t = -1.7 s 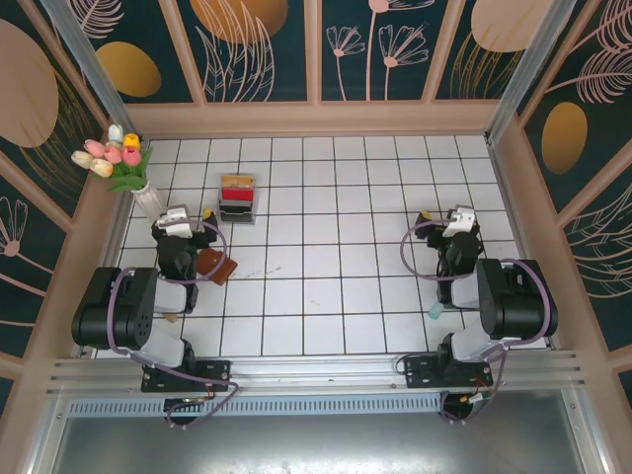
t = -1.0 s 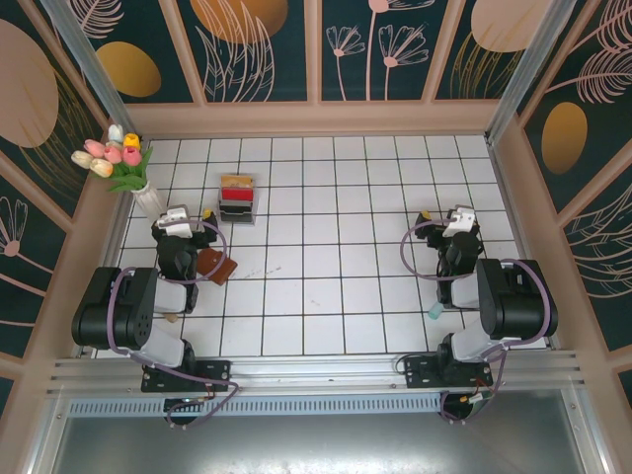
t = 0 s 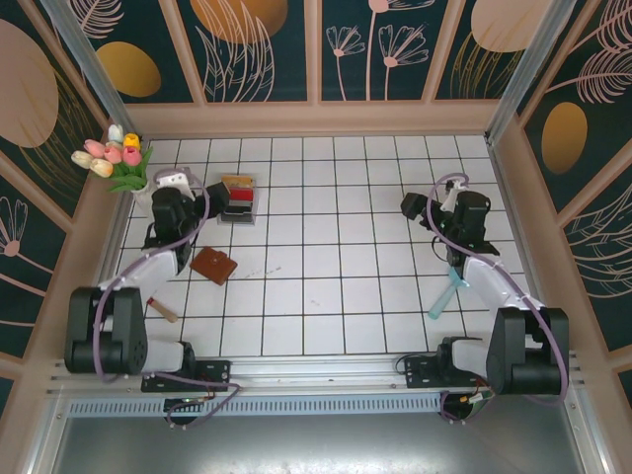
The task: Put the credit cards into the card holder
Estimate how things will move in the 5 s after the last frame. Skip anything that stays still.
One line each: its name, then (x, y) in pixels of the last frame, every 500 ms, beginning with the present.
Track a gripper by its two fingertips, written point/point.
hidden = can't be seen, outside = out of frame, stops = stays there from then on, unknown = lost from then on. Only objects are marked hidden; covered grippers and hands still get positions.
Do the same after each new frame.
brown leather card holder: (213, 266) (225, 267) (238, 269) (250, 271) (287, 280) (301, 283) (301, 283) (302, 279) stops
robot's left gripper: (194, 193)/(220, 185) (195, 199)/(220, 185) (197, 251)/(220, 236) (236, 253)/(256, 243) (288, 252)/(307, 244) (274, 266)/(290, 257) (280, 282)/(294, 274) (292, 274)/(299, 269) (293, 267)/(295, 265) (291, 270)/(292, 269) (288, 272)/(289, 271)
robot's right gripper: (407, 197)/(433, 208) (387, 197)/(414, 207) (385, 202)/(412, 213) (380, 222)/(402, 233) (355, 244)/(373, 249) (325, 260)/(332, 261) (312, 285)/(316, 285) (314, 286)/(317, 286) (312, 275)/(324, 275) (299, 271)/(315, 270) (302, 272)/(309, 271)

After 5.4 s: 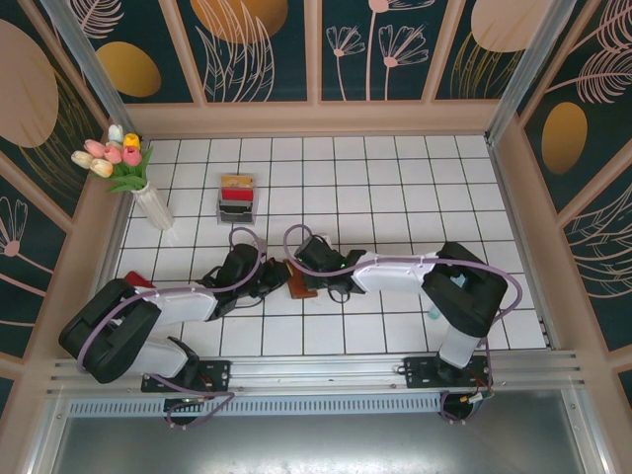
brown leather card holder: (301, 278) (302, 277) (304, 276) (305, 274) (308, 271) (308, 271) (315, 269) (319, 268) (328, 267) (338, 267) (335, 265)
robot's left gripper: (289, 273)/(290, 272) (290, 272)/(292, 271) (293, 270)/(295, 269) (281, 268)/(297, 260) (288, 260)/(307, 253) (290, 266)/(310, 261) (288, 262)/(299, 259) (286, 263)/(296, 261) (298, 259)/(316, 254) (303, 255)/(322, 250) (315, 252)/(338, 249)
robot's right gripper: (314, 273)/(315, 273) (333, 267)/(346, 266) (317, 272)/(334, 271) (330, 264)/(331, 264) (323, 258)/(324, 258) (321, 258)/(321, 258) (323, 253)/(323, 253) (355, 262)/(356, 262) (364, 269)/(365, 269) (361, 262)/(363, 262) (354, 255)/(355, 255)

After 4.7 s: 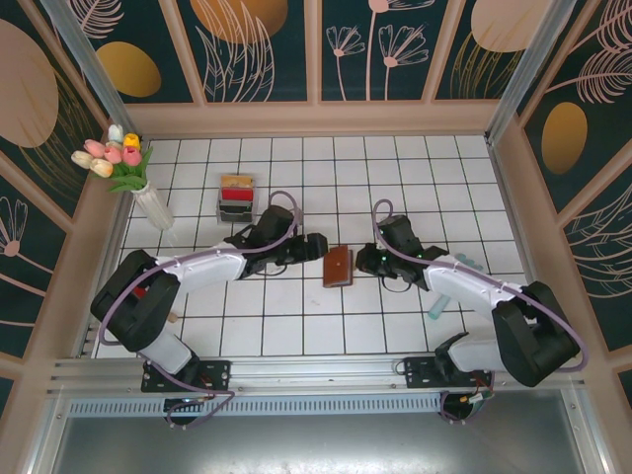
brown leather card holder: (338, 267) (334, 265) (334, 265) (329, 263) (323, 268) (326, 269) (323, 270) (305, 271) (293, 272) (299, 270) (312, 267)
robot's left gripper: (305, 252)/(325, 247) (315, 254)/(339, 252) (315, 257)/(339, 255) (313, 258)/(319, 258) (307, 265)/(309, 265) (308, 262)/(312, 262) (300, 266)/(310, 265) (257, 254)/(272, 247) (235, 254)/(250, 245) (228, 250)/(245, 240) (216, 193)/(245, 177)
robot's right gripper: (359, 261)/(360, 261) (353, 253)/(354, 254) (352, 253)/(353, 253) (362, 255)/(364, 255) (361, 250)/(376, 255) (324, 243)/(332, 245) (320, 263)/(330, 266) (296, 266)/(319, 264) (286, 272)/(315, 265) (287, 261)/(321, 254) (296, 224)/(330, 223)

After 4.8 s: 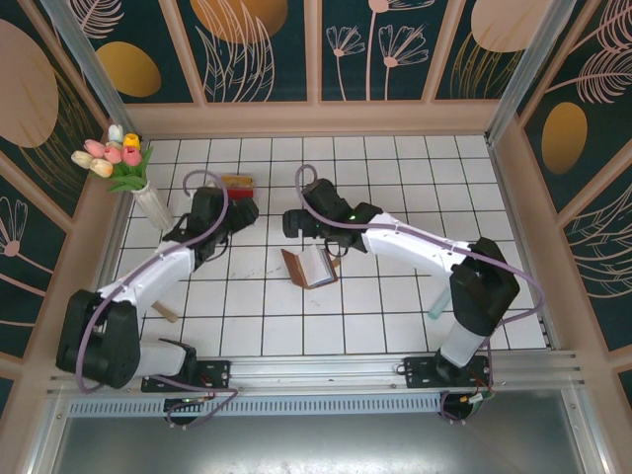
clear box of cards: (237, 199) (239, 201) (242, 202) (251, 205) (272, 211) (292, 217) (309, 219) (323, 219) (337, 219) stops
black credit card: hidden hidden hidden (248, 215) (267, 221) (286, 227) (301, 229) (314, 229) (326, 228) hidden hidden
robot's left gripper: (223, 222)/(249, 207) (209, 174)/(238, 160) (219, 184)/(246, 170) (233, 201)/(256, 185) (281, 204)/(301, 189) (264, 199)/(286, 185) (277, 230)/(293, 214) (304, 220)/(319, 207) (319, 224)/(335, 213) (271, 222)/(288, 206) (260, 225)/(279, 208)
robot's right gripper: (291, 224)/(325, 221) (300, 231)/(333, 230) (303, 229)/(335, 229) (308, 230)/(339, 231) (331, 230)/(356, 236) (323, 208)/(346, 212) (306, 193)/(325, 197) (328, 209)/(344, 216) (358, 204)/(379, 210) (317, 203)/(332, 199) (321, 216)/(335, 209)

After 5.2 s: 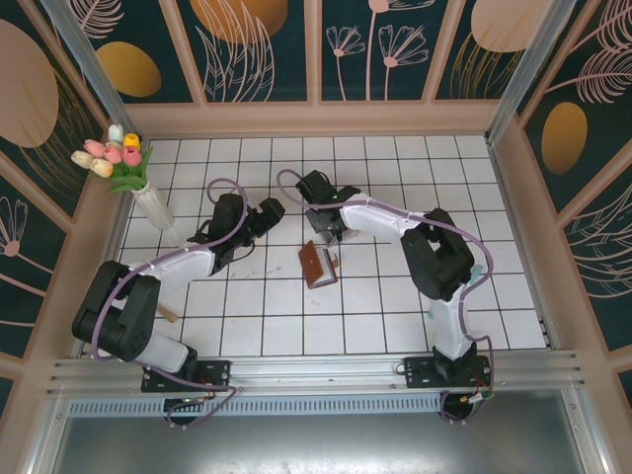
robot's left gripper: (260, 225)/(279, 208) (260, 225)/(279, 208) (260, 225)/(280, 208) (261, 226)/(281, 209) (262, 228)/(282, 211) (263, 229)/(283, 212) (265, 230)/(285, 214) (264, 228)/(283, 215) (267, 244)/(288, 232) (273, 252)/(295, 241) (276, 257)/(297, 245)
robot's right gripper: (320, 219)/(335, 212) (325, 220)/(338, 214) (327, 219)/(338, 213) (330, 218)/(340, 212) (331, 217)/(337, 213) (333, 214)/(334, 213) (331, 203)/(332, 203) (332, 204)/(332, 204) (337, 211)/(337, 211) (333, 235)/(333, 235) (317, 244)/(318, 244)

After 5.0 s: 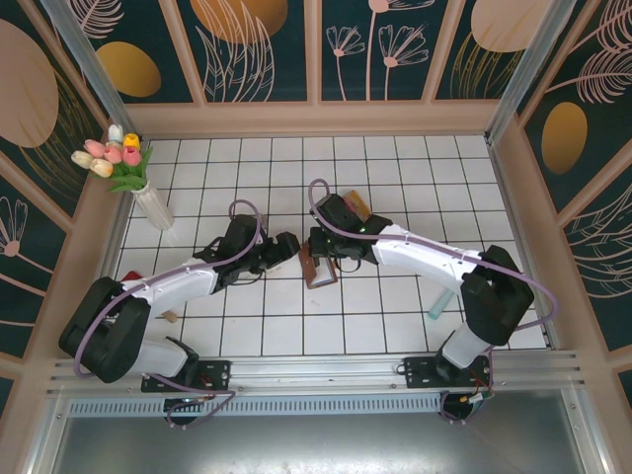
brown leather card holder: (318, 266) (312, 268) (306, 270) (301, 270) (301, 269) (301, 269) (301, 269) (302, 269) (306, 270) stops
black credit card: (316, 254) (303, 255) (298, 256) (299, 263) (299, 269) (301, 267) (314, 266) (323, 268) (319, 266) (314, 266) (312, 266)
robot's left gripper: (276, 257)/(297, 245) (274, 264)/(294, 252) (276, 265)/(290, 258) (280, 267)/(283, 266) (282, 266)/(284, 265) (282, 266)/(284, 265) (282, 266)/(284, 265) (282, 266)/(284, 265) (285, 269)/(286, 268) (294, 268)/(297, 267) (282, 264)/(287, 261)
robot's right gripper: (317, 244)/(317, 244) (308, 248)/(309, 248) (303, 247)/(303, 247) (307, 255)/(307, 255) (299, 261)/(301, 261) (300, 262)/(300, 262) (319, 245)/(319, 245) (328, 259)/(328, 259) (320, 260)/(320, 260) (316, 259)/(317, 259) (317, 265)/(317, 265)

